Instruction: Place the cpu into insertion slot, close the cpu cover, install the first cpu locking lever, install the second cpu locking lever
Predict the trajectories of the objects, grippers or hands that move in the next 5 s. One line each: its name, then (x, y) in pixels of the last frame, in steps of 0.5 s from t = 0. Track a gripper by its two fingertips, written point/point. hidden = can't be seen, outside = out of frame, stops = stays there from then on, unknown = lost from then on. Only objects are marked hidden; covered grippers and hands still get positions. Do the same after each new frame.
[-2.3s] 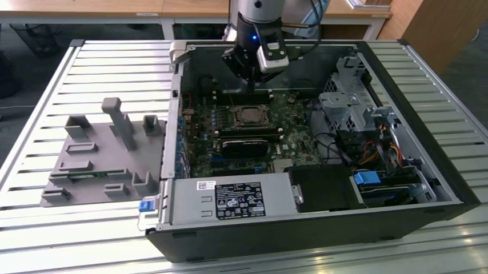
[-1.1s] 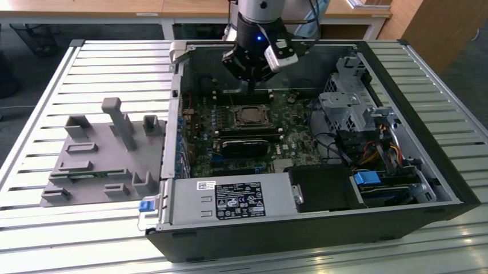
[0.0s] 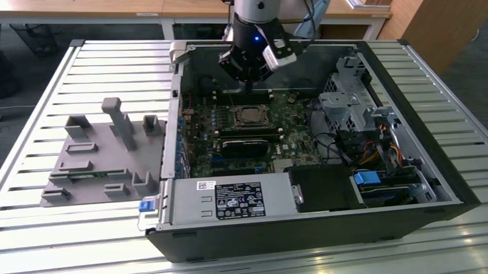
gripper: (246, 98)/(246, 98) (243, 99)/(242, 99) (241, 100)/(240, 100) (239, 101)/(239, 101) (236, 102)/(236, 102) (233, 102)/(233, 102) (230, 101)/(230, 101) (227, 101)/(226, 101) (224, 100)/(224, 100) stops

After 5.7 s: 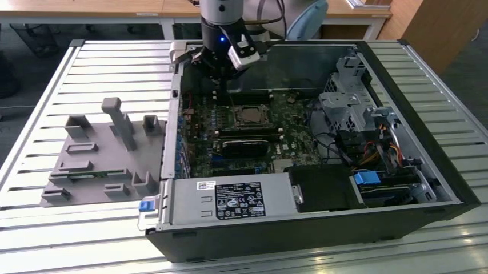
metal CPU locking lever: (231, 98) (233, 98) (237, 97) (248, 100) stops
gripper: (223, 96)/(223, 96) (227, 96)/(226, 96) (233, 96)/(233, 96) (241, 95)/(241, 95) (245, 95)/(244, 95) (245, 94)/(245, 94) (246, 96)/(246, 96) (247, 99)/(246, 99) stops

